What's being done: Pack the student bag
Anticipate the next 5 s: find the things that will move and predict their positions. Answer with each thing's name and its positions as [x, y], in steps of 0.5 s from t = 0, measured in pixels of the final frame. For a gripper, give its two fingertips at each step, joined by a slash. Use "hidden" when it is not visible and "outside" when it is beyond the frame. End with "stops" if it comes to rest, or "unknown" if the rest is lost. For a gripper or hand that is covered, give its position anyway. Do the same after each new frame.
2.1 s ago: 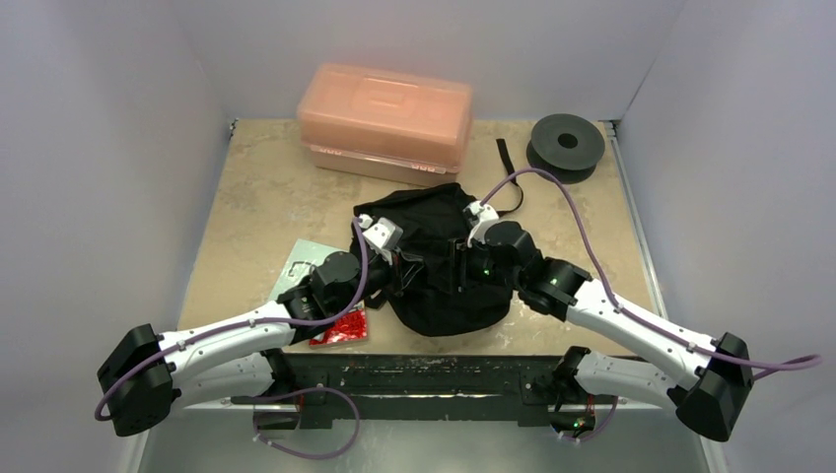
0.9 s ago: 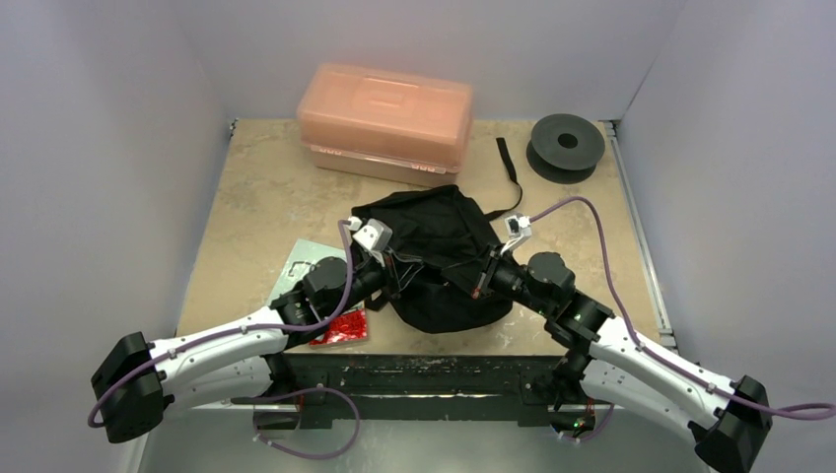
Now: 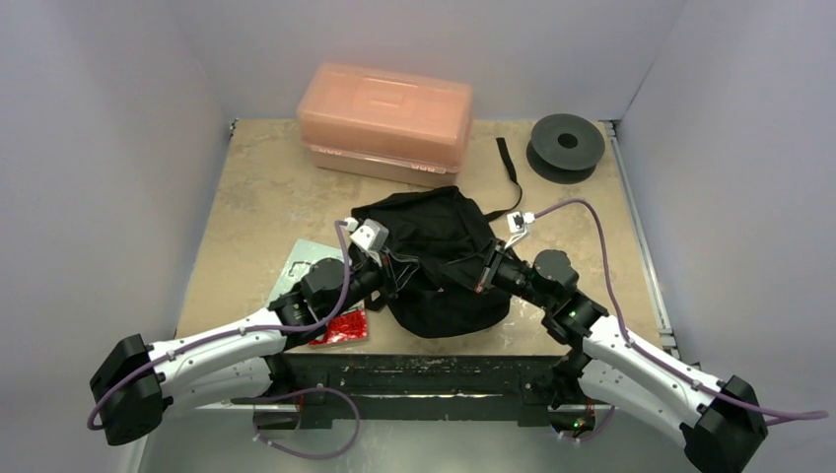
black backpack: [434, 260] [429, 256] [428, 253] [439, 257] [438, 257] [437, 263] [438, 276] [445, 275] [494, 297] [465, 300] [450, 299]
robot's left gripper: [421, 259]/[421, 259] [415, 258]/[415, 258] [395, 255]/[395, 255] [434, 242]/[453, 262] [466, 254]/[482, 275] [463, 267]/[463, 267] [448, 274]/[448, 274] [461, 275]/[461, 275] [525, 253]/[525, 253] [489, 245]/[489, 245] [466, 249]/[466, 249]
robot's right gripper: [442, 267]/[443, 267] [450, 267]/[450, 267] [515, 255]/[515, 255] [507, 245]/[507, 245] [505, 246]/[505, 246] [513, 242]/[513, 242] [525, 242]/[525, 242] [533, 233]/[533, 233] [578, 241]/[580, 242] [516, 232]/[547, 236] [481, 258]/[500, 235]

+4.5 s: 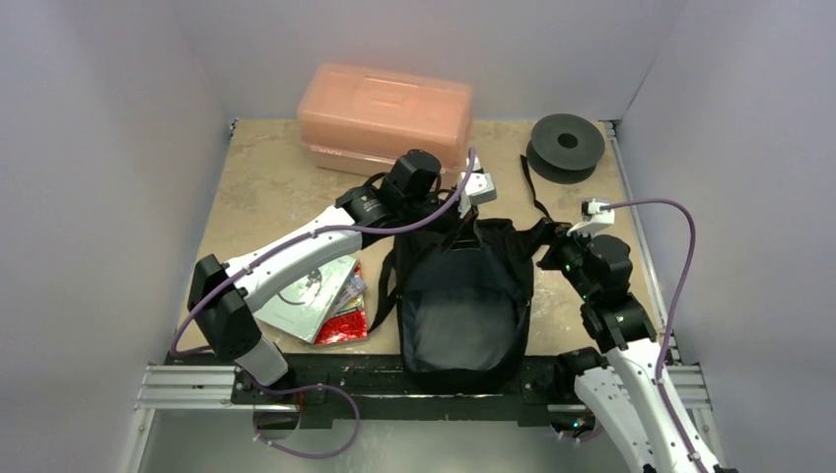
black backpack: [462, 301] [449, 299] [441, 297] [464, 296] [486, 301] [476, 302] [466, 293] [468, 281] [495, 269] [505, 253] [509, 256]
robot's left gripper: [485, 244]/[485, 244] [466, 249]/[466, 249] [454, 248]/[458, 255] [390, 247]/[415, 254] [453, 227]/[474, 230] [471, 197]/[493, 199] [378, 239]/[404, 241] [408, 271]/[432, 277] [439, 213]/[464, 214] [385, 220]/[412, 218] [316, 247]/[345, 234]
robot's right gripper: [513, 232]/[545, 234] [478, 262]/[496, 239] [462, 266]/[462, 266] [500, 243]/[500, 243] [518, 247]/[518, 247] [496, 252]/[496, 252] [479, 236]/[479, 236] [489, 234]/[489, 234] [499, 250]/[499, 250] [506, 221]/[506, 221] [516, 232]/[539, 239]

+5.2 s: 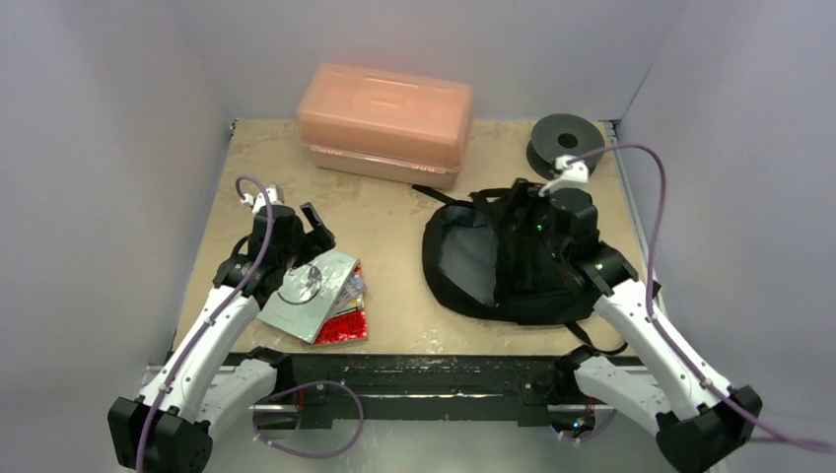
pale green book: [306, 290] [306, 290] [306, 290] [306, 290] [314, 289] [319, 289] [330, 286] stops
pink and maroon illustrated book: [323, 297] [323, 297] [323, 297] [323, 297] [328, 295] [331, 294] [340, 292] [343, 293] [343, 293] stops
robot's left gripper: [300, 253]/[331, 236] [270, 258]/[303, 237] [261, 259]/[289, 232] [262, 267]/[287, 239] [291, 267]/[315, 242] [301, 263]/[327, 239] [296, 237]/[329, 221] [311, 272]/[340, 251] [312, 272]/[340, 251] [313, 272]/[341, 251] [309, 263]/[339, 243]
robot's right gripper: [496, 202]/[527, 206] [364, 235]/[386, 235] [344, 265]/[360, 270] [344, 261]/[357, 267] [347, 257]/[359, 262] [353, 257]/[356, 259] [367, 251]/[370, 252] [374, 261]/[383, 264] [373, 258]/[384, 261] [368, 261]/[371, 264] [375, 259]/[377, 260]

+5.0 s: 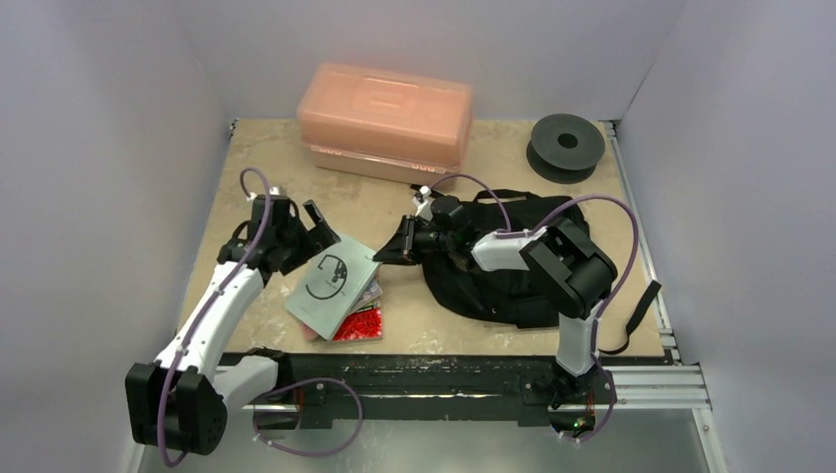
black backpack: [512, 260] [512, 260] [512, 260] [512, 260] [512, 260] [512, 260] [512, 260] [502, 252] [496, 251] [497, 251] [503, 249]
pale green book: [333, 286] [354, 241] [366, 206] [372, 195] [364, 211] [346, 236] [358, 246] [397, 238] [446, 239] [478, 243] hidden
robot's left gripper: [308, 260]/[338, 240] [304, 236]/[334, 220] [316, 230]/[333, 205] [340, 212]/[345, 190] [346, 215]/[347, 212] [318, 228]/[321, 226] [337, 239]/[340, 237] [370, 225]/[372, 223] [416, 226]/[418, 223] [477, 235]/[479, 233] [498, 234]/[509, 225]
robot's right gripper: [377, 258]/[379, 259] [401, 234]/[402, 236] [428, 191]/[427, 194] [433, 194]/[432, 197] [428, 212]/[434, 222] [426, 236]/[453, 228] [448, 242]/[467, 235] [470, 222]/[470, 222] [493, 200]/[493, 200] [480, 206]/[480, 206] [491, 208]/[491, 208]

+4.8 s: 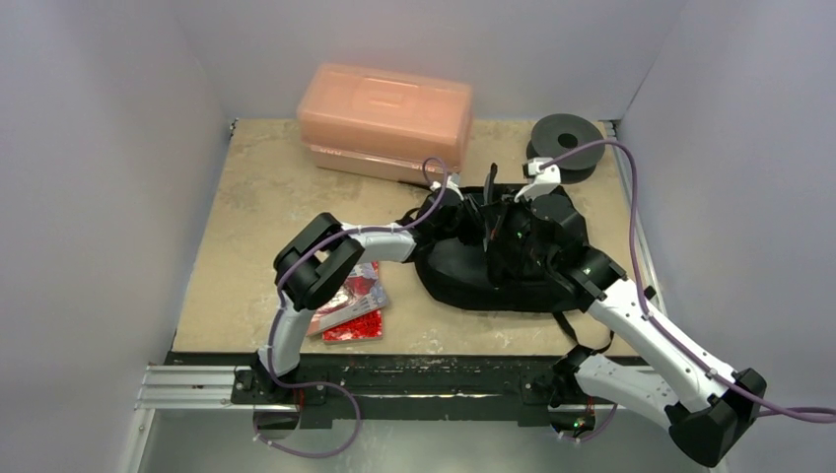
pink and maroon illustrated book: [337, 297] [337, 297] [337, 297] [338, 297] [338, 296] [338, 295] [338, 295] [353, 264] [401, 198] [414, 216] [400, 215]
robot's left gripper: [502, 229]/[505, 227] [468, 247]/[494, 230] [391, 210]/[420, 202] [308, 299]/[341, 285] [310, 306]/[341, 289] [311, 308]/[341, 289] [313, 307]/[342, 288] [308, 275]/[340, 261] [318, 230]/[353, 229] [353, 228]/[372, 224] [381, 219]/[381, 219]
robot's right gripper: [484, 207]/[484, 207] [498, 213]/[498, 213] [484, 223]/[490, 222] [388, 251]/[414, 237] [368, 290]/[390, 287] [373, 291]/[383, 292] [367, 288]/[372, 290] [365, 278]/[365, 278] [446, 214]/[446, 214] [454, 224]/[454, 224] [452, 226]/[452, 226]

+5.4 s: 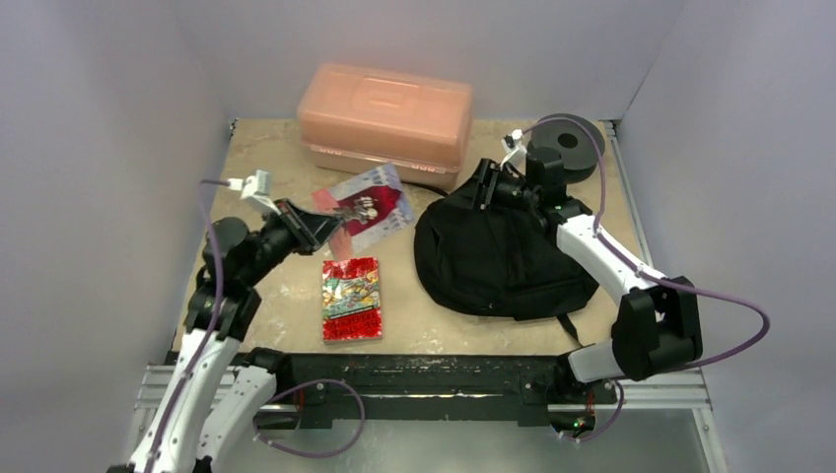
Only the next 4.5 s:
pink and maroon illustrated book: [364, 212] [324, 223] [363, 236] [402, 238] [477, 238] [509, 253] [503, 255] [503, 255] hidden hidden
robot's left gripper: [341, 216]/[341, 216] [301, 239]/[301, 239] [345, 242]/[345, 242] [376, 237]/[376, 237] [449, 239]/[449, 239] [486, 244]/[496, 236] [453, 249]/[473, 240] [359, 225]/[380, 221] [331, 271]/[353, 268] [319, 272]/[347, 265]
robot's right gripper: [446, 199]/[460, 203] [430, 233]/[443, 230] [445, 230]/[446, 230] [467, 213]/[467, 213] [470, 213]/[470, 213] [472, 213]/[472, 213] [475, 215]/[475, 215] [468, 219]/[468, 219] [418, 259]/[428, 258] [409, 235]/[431, 229]

